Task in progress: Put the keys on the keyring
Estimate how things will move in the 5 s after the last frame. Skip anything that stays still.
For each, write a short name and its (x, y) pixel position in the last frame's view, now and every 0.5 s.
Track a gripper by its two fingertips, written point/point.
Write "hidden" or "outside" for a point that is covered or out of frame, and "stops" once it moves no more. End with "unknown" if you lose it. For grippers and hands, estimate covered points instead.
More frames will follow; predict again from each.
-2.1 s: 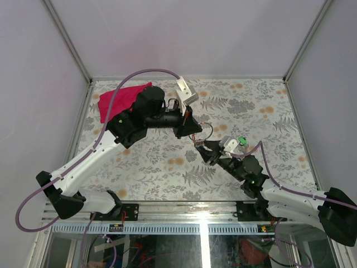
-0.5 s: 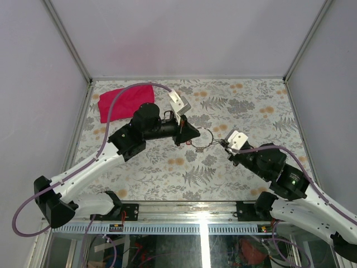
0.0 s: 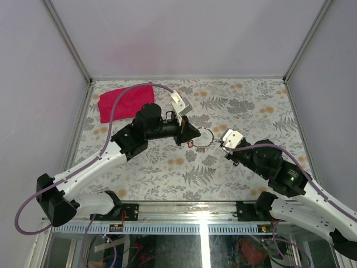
large metal keyring with clips: (202, 139) (200, 144) (201, 145) (202, 146) (205, 146) (208, 153) (212, 157) (212, 159) (210, 155) (209, 154) (214, 148)
key with blue tag: (222, 142) (224, 136) (221, 134) (219, 132) (219, 132) (211, 136) (209, 161) (210, 157) (211, 156) (207, 151) (205, 148)
robot's left gripper: (201, 133)/(201, 134) (198, 139)/(199, 139) (200, 140)/(200, 141) (201, 144)/(201, 144) (203, 144)/(204, 144) (208, 149)/(209, 149) (210, 154)/(210, 154) (211, 156)/(211, 156) (208, 152)/(209, 153) (207, 152)/(207, 152) (199, 143)/(202, 149)
robot's right gripper: (221, 140)/(221, 140) (225, 139)/(226, 137) (223, 137)/(224, 136) (219, 131)/(219, 131) (218, 131)/(218, 131) (212, 133)/(212, 133) (206, 133)/(210, 129) (214, 136)/(220, 130) (220, 149)/(228, 143) (213, 156)/(215, 154) (220, 146)/(220, 146)

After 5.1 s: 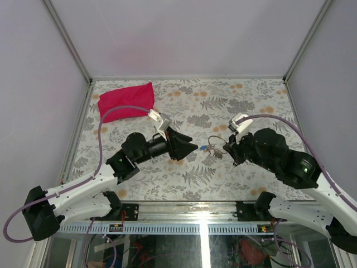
large metal keyring with clips: (216, 146) (210, 155) (203, 157) (202, 155) (199, 142) (197, 138) stops
key with blue tag: (205, 148) (203, 161) (194, 166) (191, 167) (189, 157) (189, 154) (189, 151) (190, 151) (190, 154) stops
robot's left gripper: (194, 139)/(198, 146) (201, 136)/(205, 145) (203, 145)/(205, 151) (204, 148)/(204, 149) (198, 136)/(199, 136) stops
robot's right gripper: (224, 146)/(224, 146) (216, 154)/(216, 154) (208, 155)/(208, 155) (208, 153)/(209, 150) (212, 151)/(217, 144) (207, 145)/(210, 142) (205, 145)/(207, 142) (203, 147)/(205, 144) (203, 146)/(205, 143) (205, 143)/(207, 141) (205, 142)/(207, 139)

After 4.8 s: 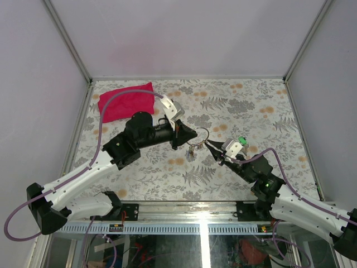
large metal keyring with clips: (198, 138) (198, 137) (199, 137) (199, 138) (199, 138) (199, 138) (199, 139) (201, 145) (203, 151) (208, 156) (213, 155)
robot's left gripper: (197, 133)/(198, 134) (198, 133)/(198, 134) (198, 133)/(199, 133) (199, 133)/(199, 134) (199, 133)/(199, 134) (199, 134)/(199, 135) (199, 134)/(199, 135) (199, 134)/(200, 135) (196, 133)/(201, 140) (194, 138)/(201, 148) (205, 143)/(211, 156)
robot's right gripper: (205, 142)/(207, 140) (206, 141)/(209, 139) (208, 141)/(210, 139) (205, 142)/(207, 139) (203, 141)/(206, 138) (201, 142)/(204, 138) (205, 139)/(205, 139) (211, 145)/(211, 145) (212, 156)/(212, 156) (213, 156)/(213, 156) (215, 155)/(215, 155)

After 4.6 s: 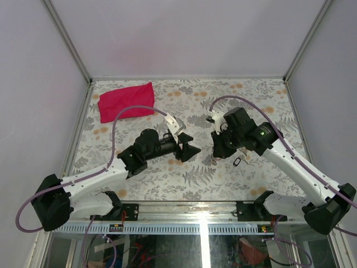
large metal keyring with clips: (214, 156) (213, 155) (211, 156) (211, 157) (212, 159) (213, 161) (214, 161) (212, 158) (209, 150) (206, 141) (204, 137)
robot's left gripper: (195, 139)/(201, 149) (205, 144)/(212, 158) (205, 140)/(212, 151) (211, 141)/(217, 154) (216, 146)/(220, 155) (220, 153)/(222, 159) (221, 156)/(221, 158) (219, 153)/(220, 155) (215, 142)/(216, 143) (207, 135)/(208, 136) (203, 134)/(204, 135)
robot's right gripper: (214, 155)/(214, 155) (215, 155)/(215, 155) (215, 158)/(215, 158) (217, 159)/(217, 159) (219, 164)/(219, 164) (220, 167)/(220, 167) (220, 168)/(220, 168) (217, 162)/(222, 157) (222, 149)/(229, 141) (220, 141)/(226, 136) (213, 140)/(218, 134)

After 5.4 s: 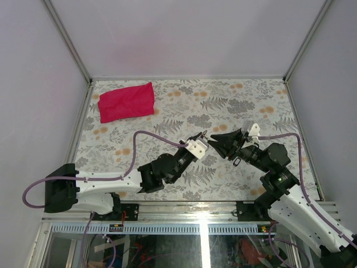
large metal keyring with clips: (204, 137) (202, 136) (199, 136) (197, 137) (198, 142) (198, 146) (198, 148) stops
robot's left gripper: (202, 133)/(203, 134) (202, 133)/(203, 134) (198, 131)/(203, 135) (194, 130)/(202, 138) (198, 134)/(203, 142) (202, 138)/(205, 144) (204, 141)/(205, 145) (204, 143)/(205, 146) stops
robot's right gripper: (208, 140)/(210, 135) (207, 137)/(207, 137) (207, 133)/(207, 133) (206, 133)/(206, 133) (208, 137)/(208, 137) (207, 142)/(207, 142) (206, 145)/(206, 145) (206, 146)/(206, 146) (206, 146)/(206, 146) (206, 147)/(206, 147) (206, 146)/(207, 143)

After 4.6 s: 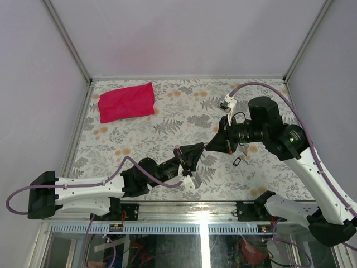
robot's left gripper: (205, 145)/(206, 147) (205, 144)/(206, 146) (204, 141)/(205, 143) (203, 141)/(204, 143) (203, 141)/(204, 143) (203, 140)/(205, 144) (204, 142)/(206, 145) (204, 143)/(205, 145) (204, 143)/(204, 145) (203, 141)/(204, 143) (198, 143)/(199, 145)
robot's right gripper: (206, 147)/(206, 147) (207, 145)/(210, 140) (215, 137)/(221, 131) (207, 142)/(211, 136) (206, 140)/(206, 140) (206, 140)/(206, 140) (206, 141)/(206, 141) (206, 140)/(206, 140) (209, 137)/(212, 134) (218, 133)/(224, 131) (232, 136)/(239, 137)

